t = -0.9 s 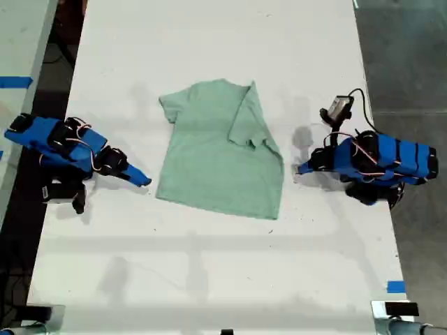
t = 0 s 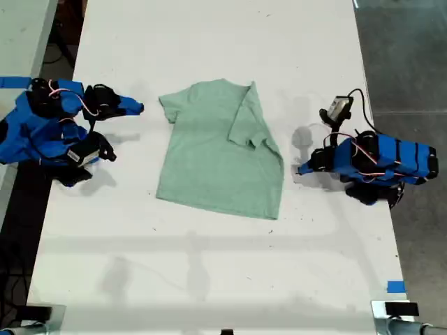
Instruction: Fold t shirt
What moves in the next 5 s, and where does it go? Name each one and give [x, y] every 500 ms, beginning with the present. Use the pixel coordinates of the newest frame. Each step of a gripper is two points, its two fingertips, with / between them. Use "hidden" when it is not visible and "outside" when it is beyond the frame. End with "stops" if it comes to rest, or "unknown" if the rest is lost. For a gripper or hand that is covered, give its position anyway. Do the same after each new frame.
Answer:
robot's left gripper: [146, 118]/[147, 118] [154, 99]/[163, 98] [164, 103]/[172, 104] [165, 102]/[166, 102] [196, 119]/[197, 119] [210, 124]/[218, 126] [190, 104]/[190, 104] [151, 139]/[151, 139] [154, 149]/[154, 149] stops

